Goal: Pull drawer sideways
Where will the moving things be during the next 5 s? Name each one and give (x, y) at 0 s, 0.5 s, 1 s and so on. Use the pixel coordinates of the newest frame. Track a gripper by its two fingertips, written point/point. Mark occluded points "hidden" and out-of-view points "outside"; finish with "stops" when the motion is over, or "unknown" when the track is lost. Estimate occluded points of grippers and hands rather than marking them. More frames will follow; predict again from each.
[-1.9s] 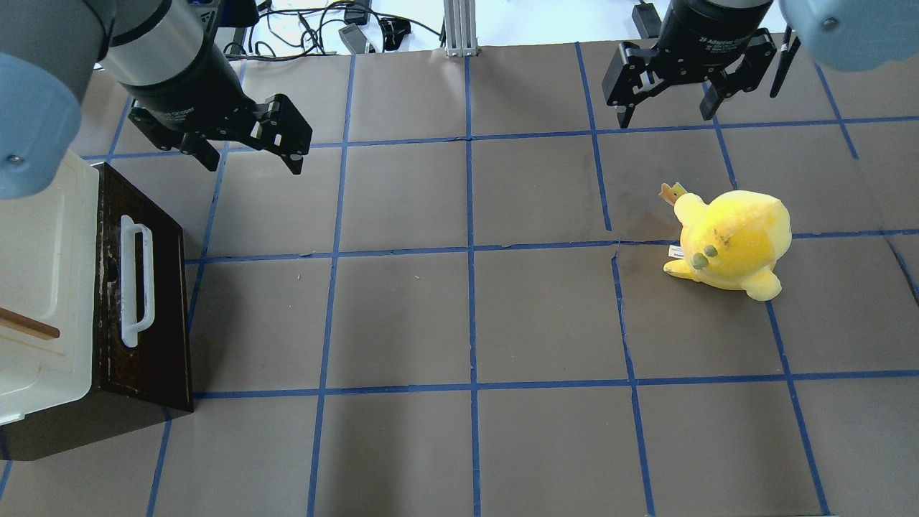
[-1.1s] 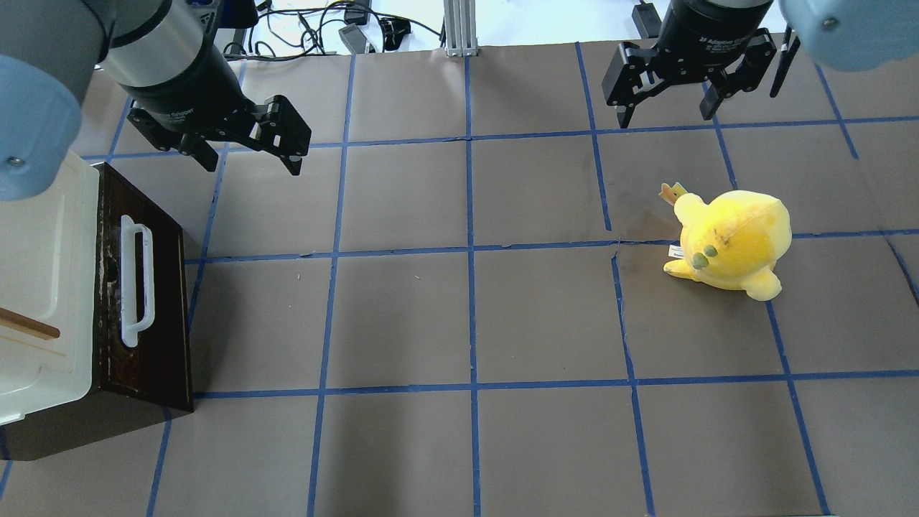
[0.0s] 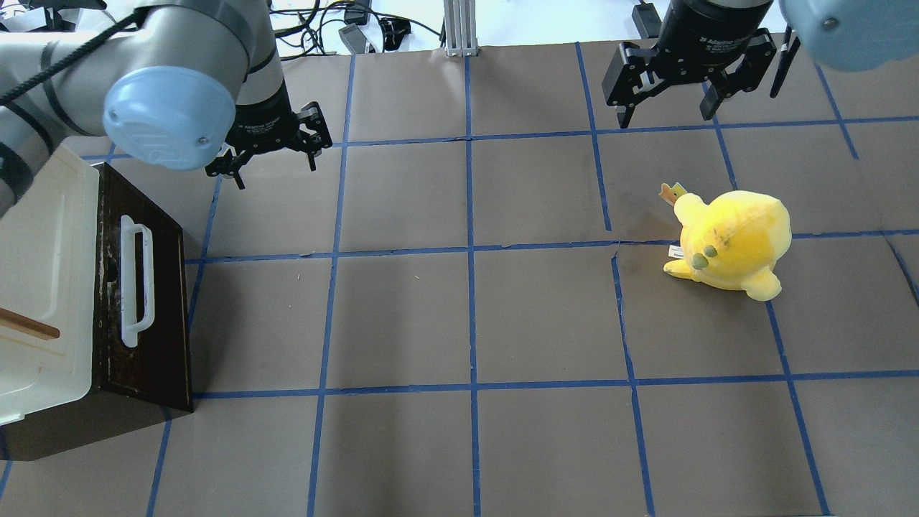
robot's left gripper: (247, 184)/(310, 167) (228, 217)/(288, 213) (186, 239)/(245, 247) (160, 257)/(220, 269) (116, 230)/(172, 253) (128, 220)/(179, 246) (134, 231)/(183, 259) (130, 234)/(179, 264) (125, 241)/(174, 272) stops

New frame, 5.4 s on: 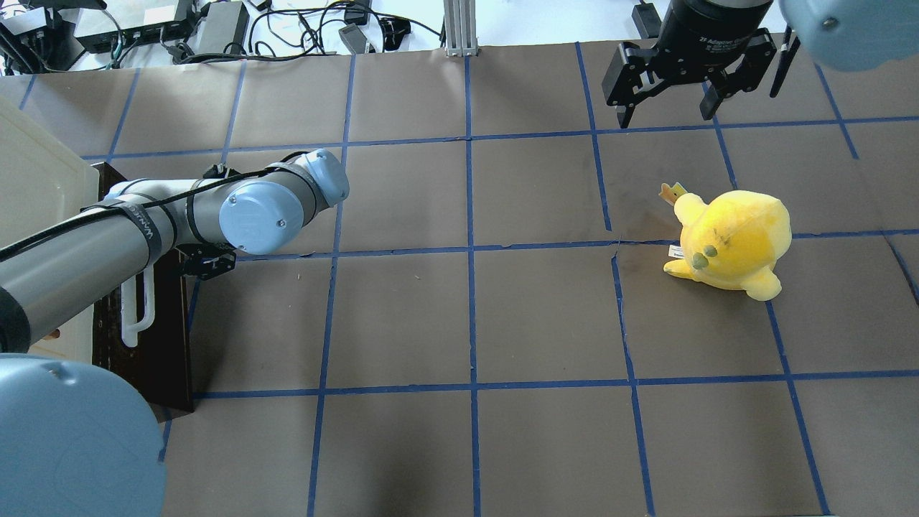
robot's left gripper: (123, 250)/(165, 275) (119, 251)/(161, 276) (121, 254)/(158, 275) (124, 255)/(157, 274) (127, 256)/(156, 273) (129, 258)/(154, 273) (131, 260)/(151, 272) (131, 259)/(150, 270) (134, 261)/(149, 269) (135, 257)/(147, 264) (137, 252)/(148, 259)

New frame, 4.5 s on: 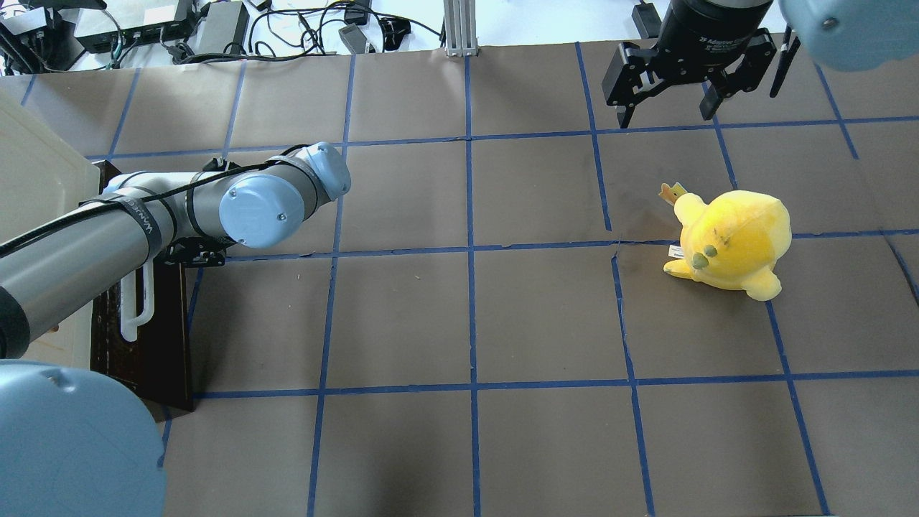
dark wooden drawer with white handle: (118, 286) (120, 284) (123, 283) (126, 281) (129, 281) (134, 279) (138, 279) (142, 278) (147, 277) (154, 276) (157, 275)
robot's left gripper: (135, 256)/(147, 263) (137, 253)/(149, 259) (143, 249)/(155, 255) (149, 248)/(160, 255) (155, 246)/(167, 253) (161, 243)/(172, 250) (169, 241)/(180, 248) (175, 240)/(186, 247) (184, 239)/(194, 246) (200, 235)/(211, 241) (204, 234)/(214, 240)

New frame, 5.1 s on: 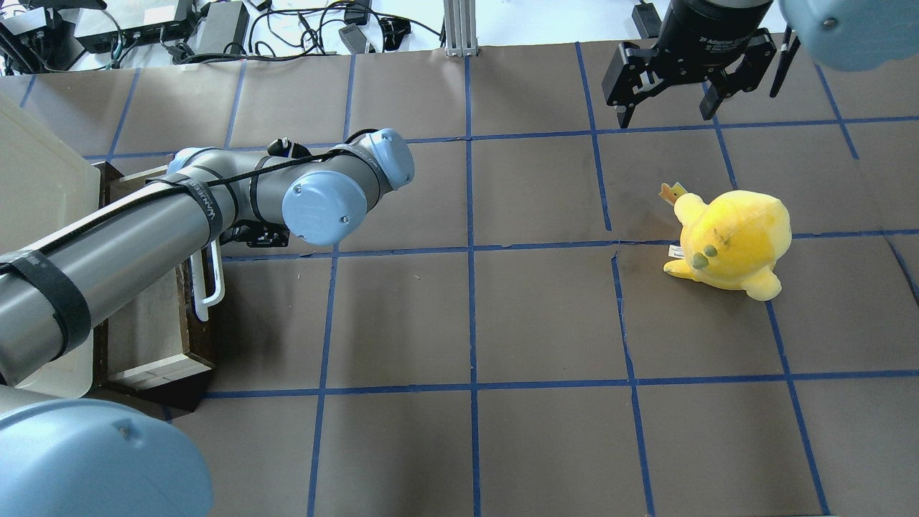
robot's left gripper: (204, 234)/(215, 240) (207, 235)/(218, 241) (208, 235)/(219, 242) (197, 220)/(239, 243) (228, 203)/(288, 219) (241, 181)/(312, 185) (221, 170)/(302, 168) (217, 170)/(298, 165) (224, 160)/(303, 164) (234, 149)/(311, 152) (233, 154)/(310, 155)

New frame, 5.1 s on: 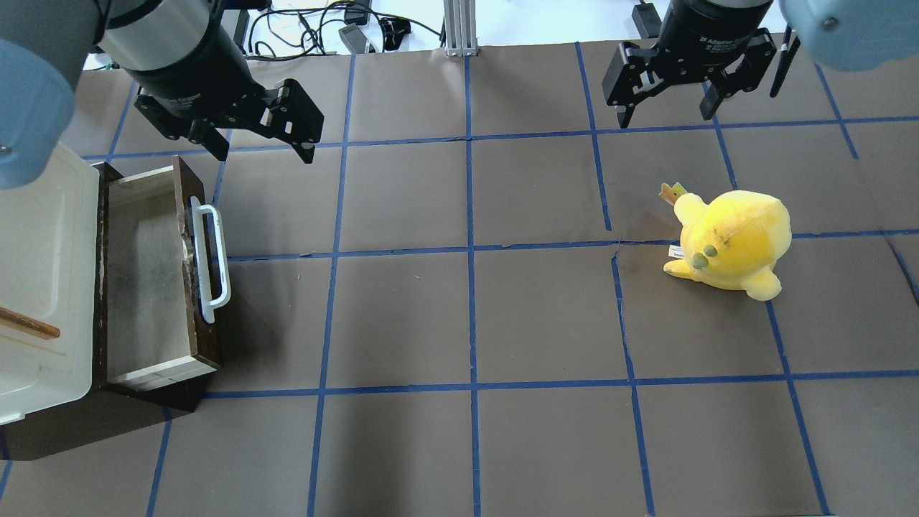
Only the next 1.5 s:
robot's left gripper: (230, 155)/(308, 156) (209, 157)/(287, 156) stops

